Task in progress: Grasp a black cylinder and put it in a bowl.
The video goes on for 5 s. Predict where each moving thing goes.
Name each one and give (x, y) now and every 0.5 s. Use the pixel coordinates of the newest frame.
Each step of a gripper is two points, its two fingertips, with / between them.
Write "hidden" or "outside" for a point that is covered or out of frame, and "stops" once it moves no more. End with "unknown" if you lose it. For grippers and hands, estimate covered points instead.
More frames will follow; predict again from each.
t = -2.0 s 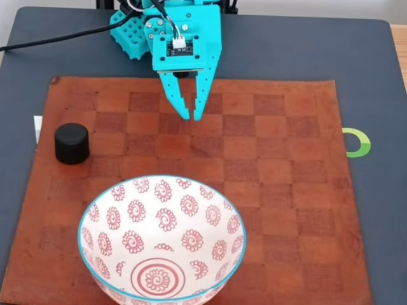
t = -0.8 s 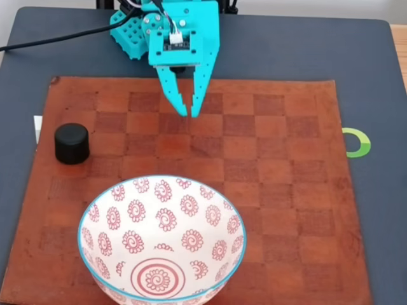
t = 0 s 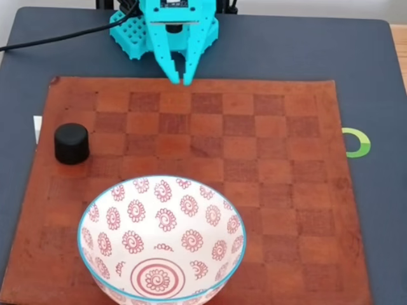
turquoise gripper: (176, 83)/(186, 85) (129, 85)/(154, 87) (67, 100)/(116, 102) (39, 121)/(97, 121) (42, 137)/(97, 139) (38, 142)/(93, 143) (38, 146)/(89, 146) (44, 147)/(89, 146) (50, 148)/(89, 146) (54, 135)/(89, 135) (55, 107)/(94, 107)

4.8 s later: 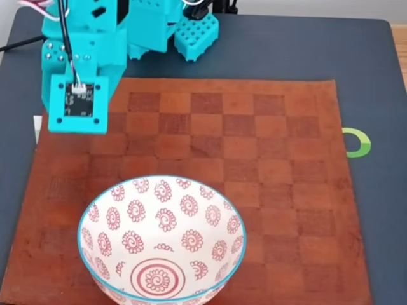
black cylinder: hidden (81, 85) (117, 93) (142, 147) (162, 198) (159, 239) (157, 264) stops
turquoise gripper: (53, 116)/(90, 118) (58, 92)/(102, 92) (93, 105)/(137, 103) (118, 160)/(163, 153) (138, 204)/(183, 194) (136, 209)/(181, 198) (140, 195)/(170, 189) (137, 147)/(148, 148) (131, 108)/(142, 110) (150, 96)/(161, 98) (173, 95)/(183, 97)

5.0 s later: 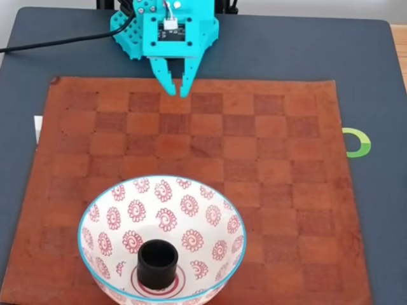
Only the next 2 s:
turquoise gripper: (173, 95)/(183, 97) (174, 100)/(184, 101) (174, 106)/(184, 108) (174, 113)/(184, 115) (174, 117)/(184, 119)

